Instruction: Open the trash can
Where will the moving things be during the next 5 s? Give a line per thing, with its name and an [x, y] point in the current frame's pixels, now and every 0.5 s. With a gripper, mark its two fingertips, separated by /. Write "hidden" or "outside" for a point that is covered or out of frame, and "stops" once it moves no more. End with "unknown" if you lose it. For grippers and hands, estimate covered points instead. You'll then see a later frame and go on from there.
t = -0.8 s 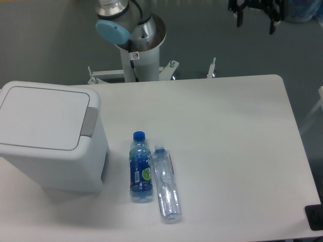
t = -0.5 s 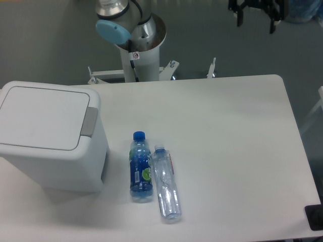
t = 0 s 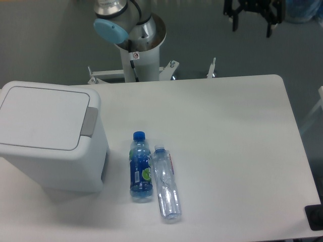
gripper: [271, 33]/[239, 28] [251, 50]/[217, 46] [213, 73]/[177, 66] [181, 86]/[144, 78] [154, 114]/[116, 103] [138, 130]/[101, 118] [129, 132]/[93, 119] [127, 133]/[91, 119] stops

